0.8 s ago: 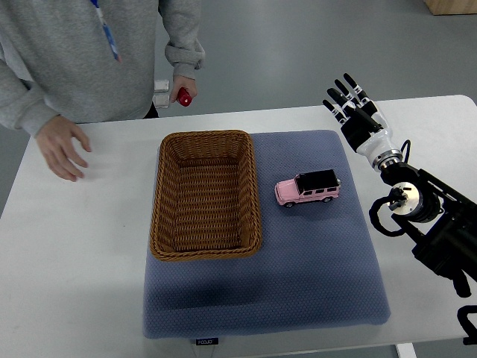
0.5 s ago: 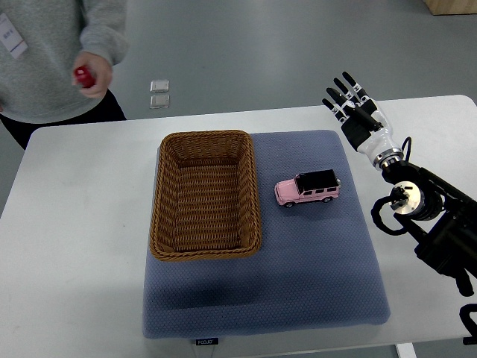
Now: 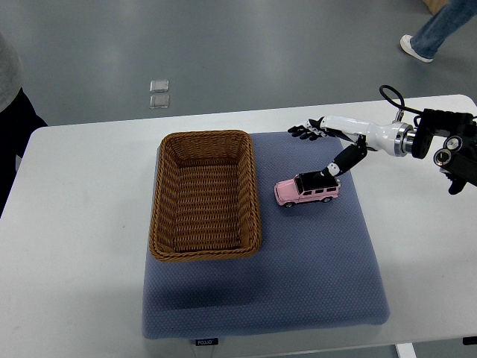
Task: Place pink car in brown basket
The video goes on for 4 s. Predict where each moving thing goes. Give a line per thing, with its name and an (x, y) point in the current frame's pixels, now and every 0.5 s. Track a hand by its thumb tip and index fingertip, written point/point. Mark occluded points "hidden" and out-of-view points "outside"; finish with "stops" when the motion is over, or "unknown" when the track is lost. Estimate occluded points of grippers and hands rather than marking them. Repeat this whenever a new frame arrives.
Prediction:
pink toy car with black roof: (308, 188) (308, 188) (308, 188) (290, 183) (259, 174) (228, 166) (201, 186) (207, 194) (207, 194)
black and white robot hand: (324, 174)/(292, 134) (322, 198)/(291, 157) (321, 199)/(294, 170) (304, 194)/(277, 169) (275, 185)/(248, 157) (246, 176)/(218, 146) (217, 195)/(190, 165) (225, 201)/(193, 159) (244, 117)/(244, 63)

